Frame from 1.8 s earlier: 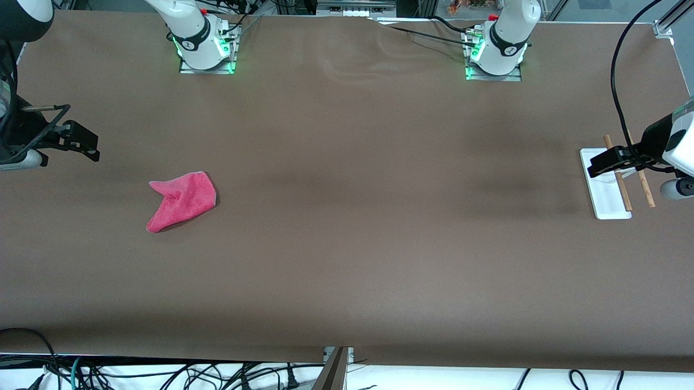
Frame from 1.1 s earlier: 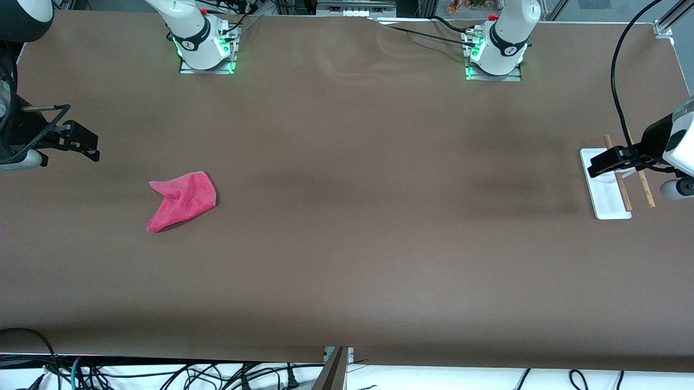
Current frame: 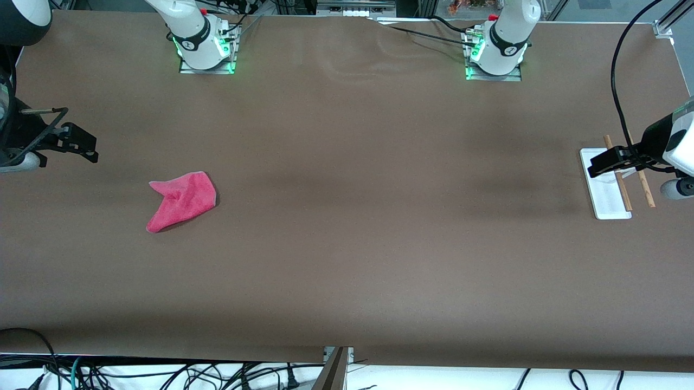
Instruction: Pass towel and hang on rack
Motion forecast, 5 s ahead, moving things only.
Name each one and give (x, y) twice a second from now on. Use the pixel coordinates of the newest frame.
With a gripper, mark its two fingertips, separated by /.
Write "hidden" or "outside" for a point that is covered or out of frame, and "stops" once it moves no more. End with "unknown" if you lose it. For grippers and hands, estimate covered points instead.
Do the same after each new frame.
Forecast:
pink towel: (184, 199) (184, 199) (184, 199) (184, 199) (184, 199) (184, 199) (185, 199) (176, 212) (198, 220) (254, 216) (311, 212)
robot's left gripper: (591, 172)/(633, 166) (591, 172)/(633, 166) (591, 172)/(633, 166) (592, 172)/(634, 166) (592, 172)/(634, 166) (592, 172)/(634, 166) (591, 172)/(633, 166) (593, 172)/(634, 166) (590, 173)/(631, 166) (577, 174)/(615, 169) (548, 192)/(584, 187)
robot's right gripper: (47, 163)/(94, 159) (62, 171)/(106, 167) (95, 194)/(133, 190) (123, 214)/(157, 210) (145, 221)/(175, 218) (158, 219)/(186, 217) (172, 213)/(178, 213) (168, 217)/(168, 217) (155, 229)/(156, 229) (231, 223)/(232, 223) (306, 200)/(307, 200)

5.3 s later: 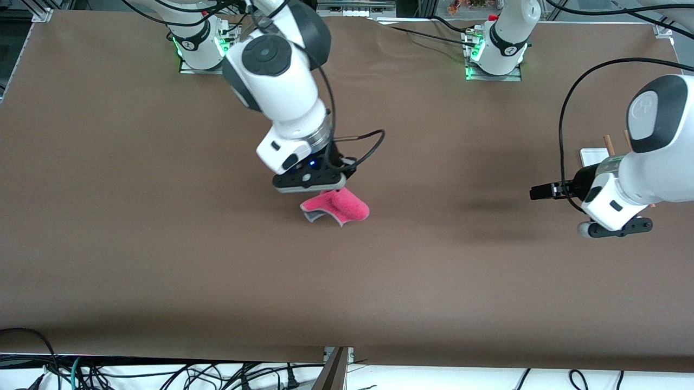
pink towel: (336, 205) (371, 184) (383, 177) (386, 175) (387, 174) (385, 173) (386, 173) (399, 193) (434, 200) (491, 206) (527, 201)
robot's left gripper: (533, 195)/(568, 191) (486, 177)/(519, 191) (451, 181)/(471, 210) (414, 171)/(424, 206) (409, 160)/(418, 195) (401, 165)/(407, 190) (408, 181)/(408, 182) (415, 182)/(416, 183) (449, 183)/(449, 184) (505, 183)/(505, 184) (547, 182)/(548, 183)
robot's right gripper: (333, 189)/(334, 189) (374, 167)/(374, 167) (386, 159)/(387, 159) (390, 155)/(391, 155) (390, 155)/(391, 155) (390, 155)/(391, 155) (390, 155)/(391, 155) (388, 156)/(392, 156) (368, 160)/(402, 154) (318, 183)/(358, 176) (221, 214)/(262, 210)

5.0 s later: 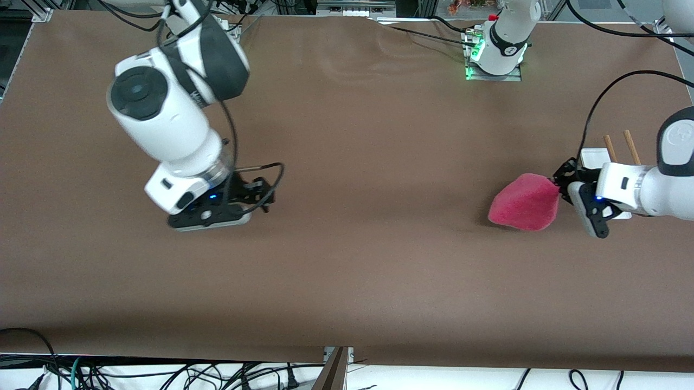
pink towel: (525, 202) (570, 196) (605, 189) (621, 182) (633, 175) (633, 174) (631, 173) (625, 173) stops
robot's left gripper: (545, 182)/(545, 183) (593, 178)/(594, 179) (627, 171)/(627, 172) (650, 163)/(651, 164) (670, 155)/(670, 156) (673, 157)/(674, 157) (670, 155)/(670, 157) (674, 143)/(680, 164) outside outside (641, 180)/(673, 201)
robot's right gripper: (226, 213)/(267, 209) (106, 224)/(153, 220) (48, 189)/(96, 187) (27, 150)/(75, 145) (6, 129)/(55, 126) (20, 129)/(69, 123) (21, 130)/(69, 125) stops

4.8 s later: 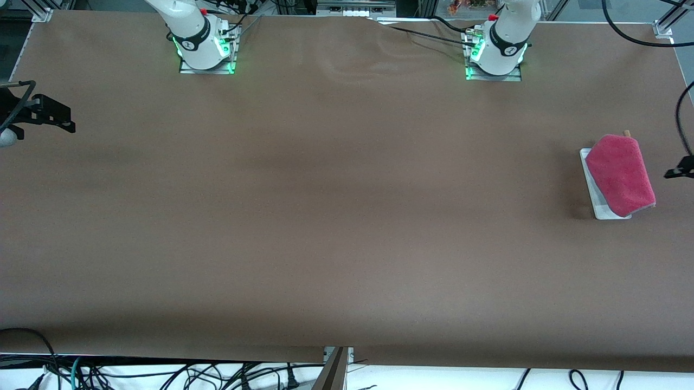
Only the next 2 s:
robot's left gripper: (668, 176)/outside (603, 180)/(639, 196) (575, 162)/(616, 170) (579, 142)/(621, 144) (582, 152)/(622, 153)

